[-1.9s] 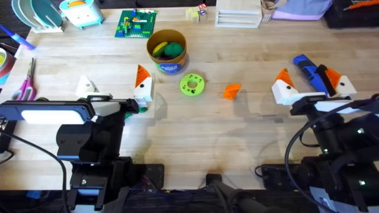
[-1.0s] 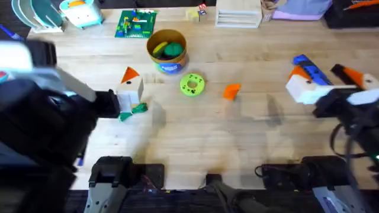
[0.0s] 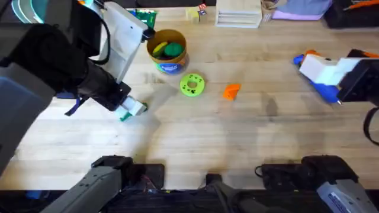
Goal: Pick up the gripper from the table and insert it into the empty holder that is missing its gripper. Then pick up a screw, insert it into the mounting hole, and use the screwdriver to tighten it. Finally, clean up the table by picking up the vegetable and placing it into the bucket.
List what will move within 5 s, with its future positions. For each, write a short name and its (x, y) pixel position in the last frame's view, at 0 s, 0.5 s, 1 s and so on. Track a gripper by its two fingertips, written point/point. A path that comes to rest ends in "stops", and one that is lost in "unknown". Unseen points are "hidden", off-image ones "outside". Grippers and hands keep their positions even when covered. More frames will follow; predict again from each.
robot's left gripper: (107, 85)/(134, 103) (130, 104)/(130, 104) (138, 48)/(167, 67) (183, 8)/(218, 26) (185, 4)/(222, 21) (194, 1)/(232, 22) (196, 50)/(227, 78) (188, 72)/(215, 100) (187, 86)/(211, 112) stops
robot's right gripper: (308, 53)/(348, 54) (304, 62)/(343, 62) stops

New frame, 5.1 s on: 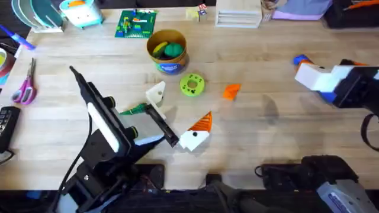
orange gripper finger piece: (232, 91) (232, 91) (232, 91) (232, 91) (231, 91) (231, 90) (233, 77) (235, 72) (210, 83) (192, 89) (184, 90)
robot's right gripper: (302, 63)/(340, 64) (257, 83)/(284, 73) (230, 111)/(245, 88) (226, 103)/(237, 81) (230, 94)/(238, 83) (230, 92)/(231, 91) (233, 79)/(233, 79) (246, 68)/(246, 68) (215, 75)/(215, 75) (197, 85)/(197, 85) (191, 85)/(191, 85)

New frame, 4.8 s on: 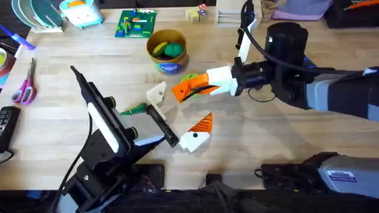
orange gripper finger piece: (186, 89) (181, 91) (177, 90) (174, 89) (170, 89) (170, 91) (169, 91) (168, 91) (167, 91) (168, 91) (171, 92)
robot's left gripper: (187, 87)/(211, 113) (189, 88)/(212, 114) (189, 88)/(213, 114) (185, 85)/(210, 109) (181, 83)/(207, 106) (187, 87)/(211, 111) (190, 89)/(213, 115) (187, 87)/(211, 111) (185, 86)/(210, 109) (186, 86)/(210, 110) (188, 88)/(212, 113)
robot's right gripper: (192, 87)/(192, 87) (188, 87)/(188, 87) (184, 88)/(184, 88) (179, 87)/(179, 87) (175, 86)/(175, 86) (174, 89)/(174, 89) (171, 92)/(171, 92) (166, 90)/(166, 90) (164, 90)/(164, 90) (165, 90)/(166, 91) (165, 96)/(168, 96)

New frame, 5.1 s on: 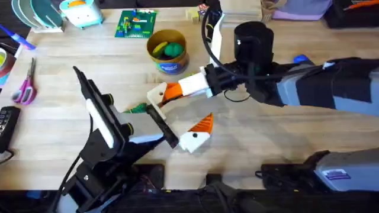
small black screw: hidden hidden hidden (193, 92) (193, 92) (193, 92) hidden hidden hidden hidden (195, 64)
robot's right gripper: (165, 96)/(169, 97) (164, 98)/(170, 99) (182, 53)/(188, 60) (200, 64)/(216, 62) (204, 87)/(215, 68) (193, 96)/(199, 78) (189, 97)/(192, 87) (190, 93)/(192, 88) (190, 89)/(190, 89) (194, 85)/(194, 85) (203, 63)/(203, 63)

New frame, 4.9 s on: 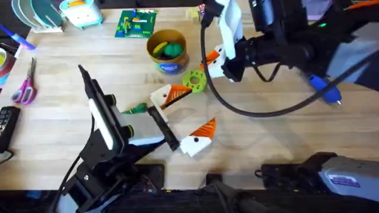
small black screw: (200, 68) (177, 49) (153, 85) (154, 87) (155, 89) (157, 92) (159, 94) (162, 94) (165, 95) (165, 95) (169, 101)
robot's right gripper: (202, 64)/(202, 64) (180, 51)/(180, 51) (155, 82)/(155, 82) (156, 83)/(156, 83) (158, 87)/(158, 87) (158, 89)/(158, 89) (160, 91)/(160, 91) (161, 102)/(169, 66) (228, 70)/(248, 31) (262, 97)/(283, 58) (247, 133)/(251, 90)

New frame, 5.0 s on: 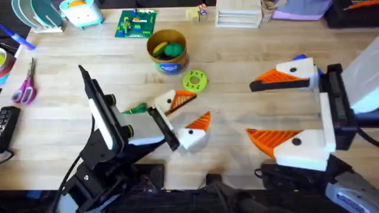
orange gripper finger piece: (179, 100) (185, 105) stops
small black screw: (169, 101) (173, 107) (175, 110) stops
blue electric screwdriver: (318, 79) (318, 79) (318, 79) (318, 79) (318, 79) (318, 79) (318, 80) (316, 81) (317, 75) (309, 59) (298, 40)
robot's left gripper: (196, 95)/(211, 114) (203, 104)/(203, 104) stops
robot's right gripper: (247, 133)/(251, 90) (253, 97)/(273, 68) (296, 63)/(327, 54) (298, 75)/(324, 64) (301, 68)/(324, 57) (299, 74)/(320, 64) (296, 75)/(312, 68) (302, 72)/(306, 70) (306, 67)/(306, 67) (319, 33)/(319, 33) outside

